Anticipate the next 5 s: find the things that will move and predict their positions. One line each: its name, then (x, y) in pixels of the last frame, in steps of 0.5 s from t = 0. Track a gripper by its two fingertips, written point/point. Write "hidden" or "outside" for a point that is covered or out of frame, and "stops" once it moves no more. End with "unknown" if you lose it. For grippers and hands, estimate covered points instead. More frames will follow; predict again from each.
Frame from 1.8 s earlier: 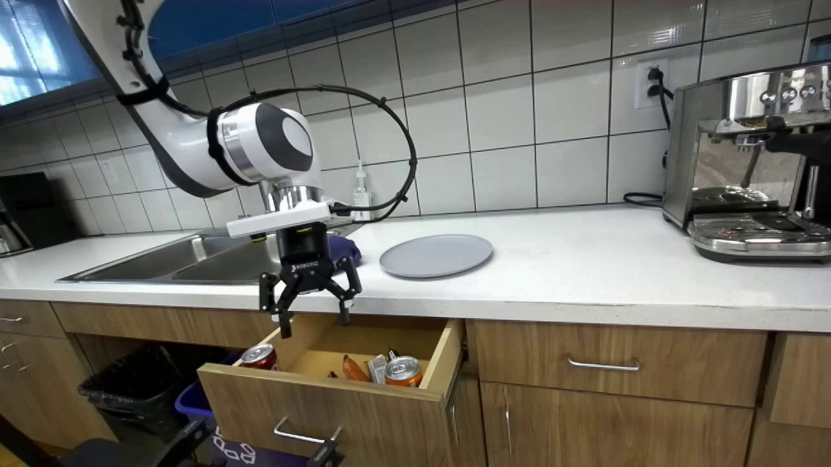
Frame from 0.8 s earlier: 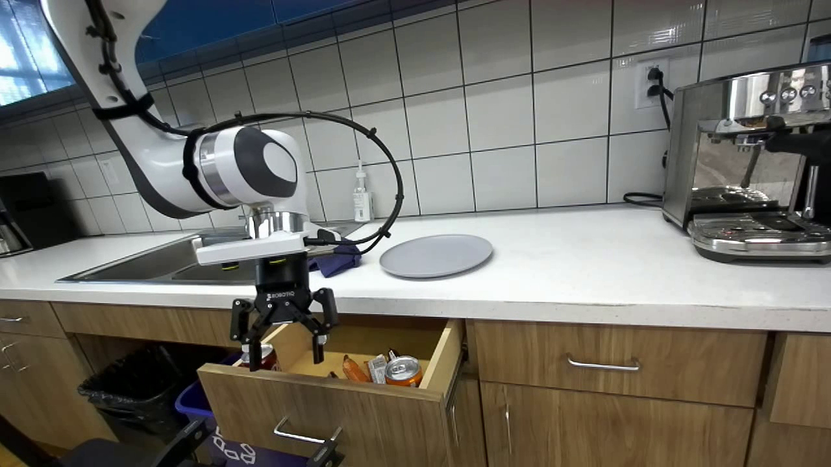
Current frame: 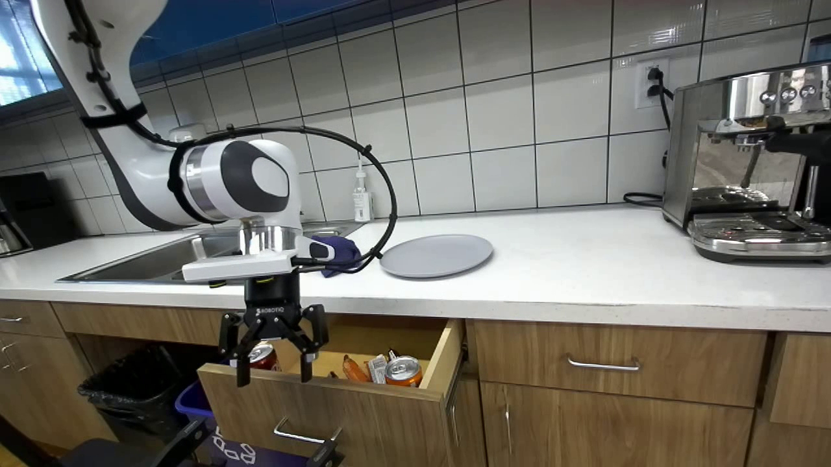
wooden drawer with metal handle: (338, 389) (338, 389) (338, 389) (338, 389) (341, 386) (346, 383) (350, 379) (352, 378) (353, 376) stops
gripper: (306, 380)/(246, 385) (299, 393)/(239, 396) (297, 403)/(240, 403) (307, 401)/(256, 399) (315, 396)/(268, 393) (327, 384)/(283, 384) (338, 379)/(297, 379) (341, 379)/(303, 375) (342, 380)/(305, 374) (343, 377)/(307, 371) (348, 370)/(313, 364)

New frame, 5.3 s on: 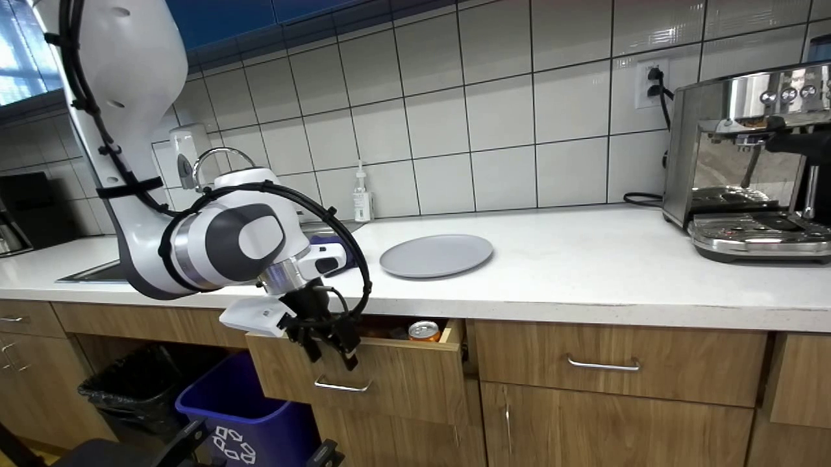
gripper: (352, 365)/(316, 360) (358, 356)/(323, 352) (365, 347)/(331, 344) (365, 347)/(332, 344) (366, 346)/(332, 343) (366, 345)/(332, 343) (366, 344)/(331, 343) (354, 327)/(317, 328) (342, 303)/(303, 304) (335, 291)/(295, 291) (329, 287)/(289, 287)

